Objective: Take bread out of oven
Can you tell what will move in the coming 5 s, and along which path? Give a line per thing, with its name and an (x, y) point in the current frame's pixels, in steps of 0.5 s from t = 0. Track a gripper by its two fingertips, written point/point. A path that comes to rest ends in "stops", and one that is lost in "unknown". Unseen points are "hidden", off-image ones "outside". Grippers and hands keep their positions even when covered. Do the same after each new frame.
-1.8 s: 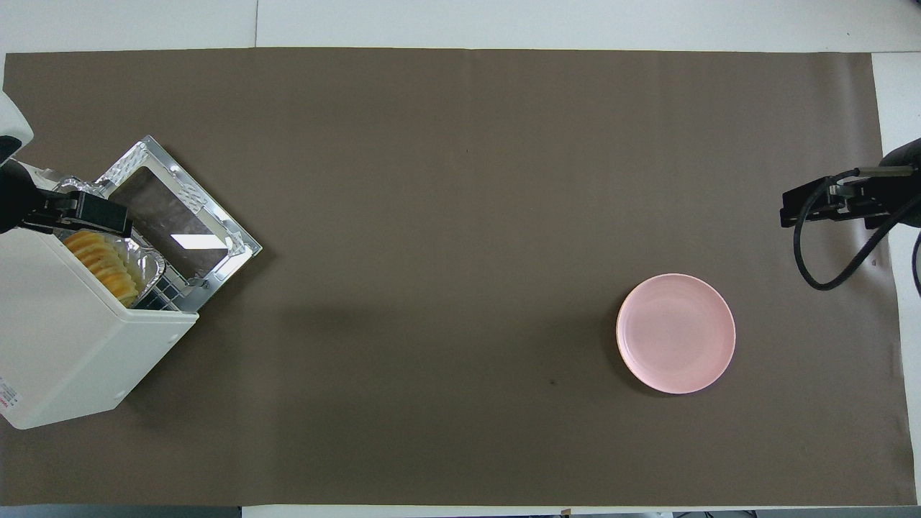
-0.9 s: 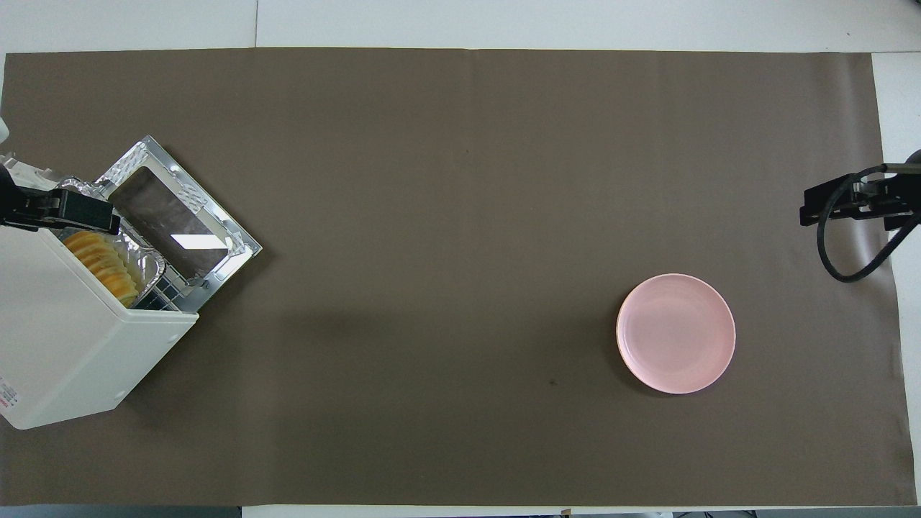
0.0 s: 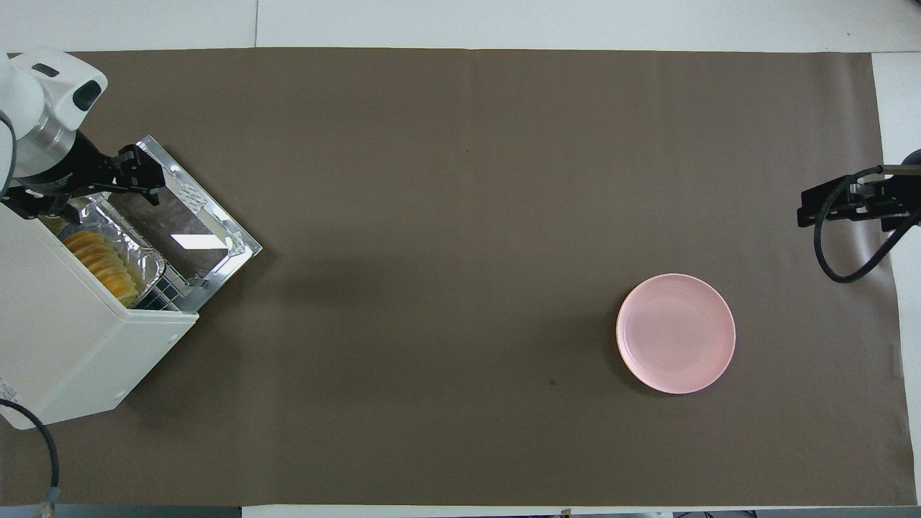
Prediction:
aluminium foil tray: (94, 248) (94, 248) (94, 248) (94, 248) (100, 246) (125, 236) (191, 227) (287, 231) (383, 235) (434, 237) (465, 253)
yellow ridged bread roll: (99, 268) (99, 268) (99, 268) (99, 268) (104, 266) (126, 253) (147, 237) hidden hidden hidden hidden
robot's left gripper: (149, 195)/(75, 215) (142, 182)/(80, 212) (149, 199)/(97, 232) (160, 206)/(111, 240) (151, 221)/(130, 236) (144, 215)/(143, 216) (238, 192)/(237, 193) (338, 210)/(337, 210) (438, 231)/(437, 231) (469, 233)/(468, 234) (511, 259)/(510, 259)
robot's right gripper: (884, 222)/(805, 218) (883, 222)/(804, 218) (884, 222)/(805, 218) (883, 222)/(804, 218) (885, 231)/(804, 227) (891, 242)/(810, 238) (907, 244)/(826, 239) (914, 243)/(833, 238) outside/(842, 228) outside/(843, 231) (879, 214)/(803, 214)

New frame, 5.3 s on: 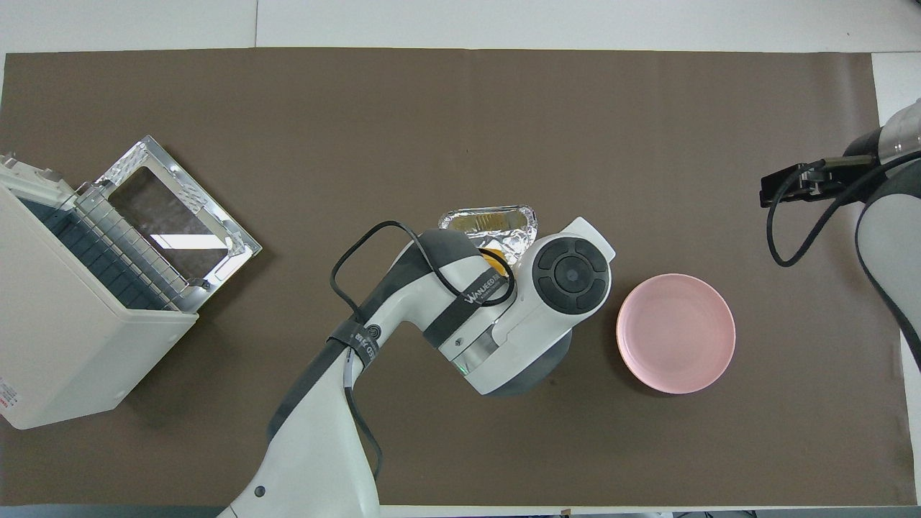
aluminium foil tray: (491, 276) (494, 295) (494, 295) (494, 295) (494, 295) (494, 295) (494, 295) (494, 294) (497, 282) (565, 231) (656, 192)
yellow ridged bread roll: (486, 291) hidden hidden hidden (484, 308) (484, 308) (484, 308) (484, 307) (489, 295) (554, 246) (640, 209)
robot's left gripper: (527, 286)/(526, 286) (529, 302)/(528, 302) (536, 292)/(520, 292) (536, 227)/(478, 235) (337, 168)/(264, 169) (165, 196)/(86, 195) (140, 221)/(61, 217) (129, 233)/(48, 229) (138, 233)/(60, 231) stops
robot's right gripper: (840, 197)/(768, 199) (818, 191)/(749, 192) (805, 192)/(738, 189) (765, 196)/(700, 194) (659, 231)/(599, 237) (576, 272)/(521, 273) (571, 299)/(519, 294) (552, 306)/(516, 301) (531, 295)/(530, 295) (587, 226)/(586, 225) (697, 202)/(696, 202)

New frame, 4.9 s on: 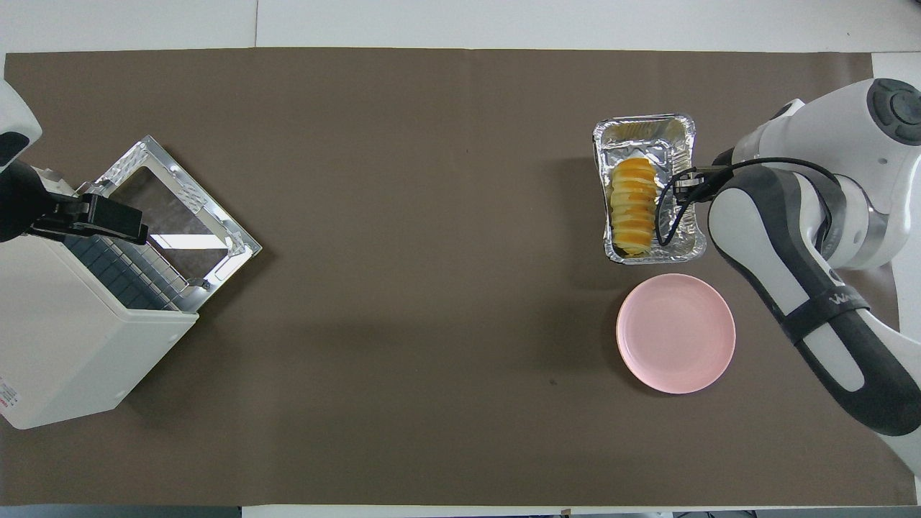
aluminium foil tray: (649, 189) (678, 202) stops
yellow ridged bread roll: (633, 206) (661, 218) (659, 224) (659, 224) (659, 224) (659, 224) (660, 223) (669, 218) (692, 226) (712, 261) (691, 344)
robot's right gripper: (682, 199)/(681, 199) (707, 214)/(706, 214) (705, 216)/(698, 216) (737, 190)/(692, 191) (695, 195)/(645, 194) (689, 209)/(641, 207) (678, 212)/(646, 211) (668, 209)/(661, 209) (695, 196)/(691, 196) (720, 248)/(715, 248) (693, 328)/(688, 328)

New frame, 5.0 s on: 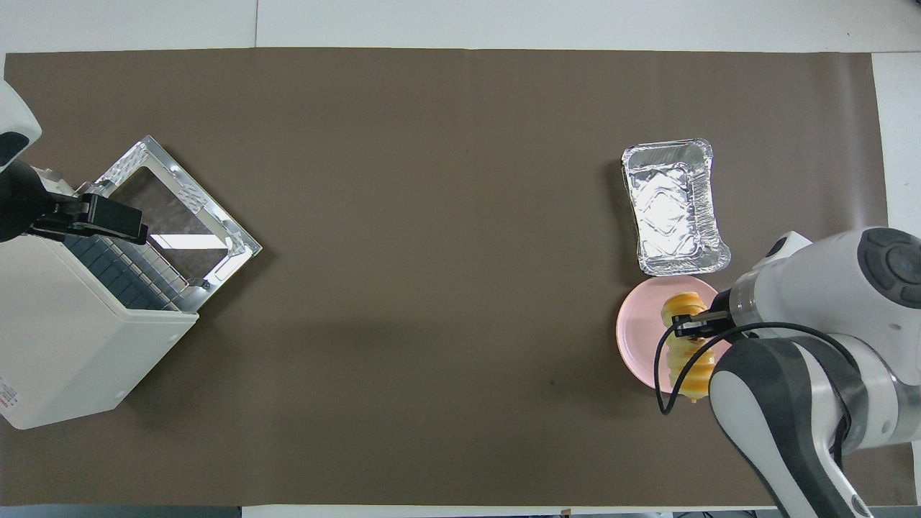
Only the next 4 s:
yellow ridged bread roll: (691, 347) (677, 352) (669, 339) stops
robot's right gripper: (693, 329)/(688, 329) (680, 340)/(675, 340) (672, 325)/(667, 325) (683, 322)/(659, 323) (742, 284)/(682, 288) (822, 254)/(750, 255) (842, 237)/(768, 238) (854, 247)/(778, 250) (860, 251)/(784, 257)

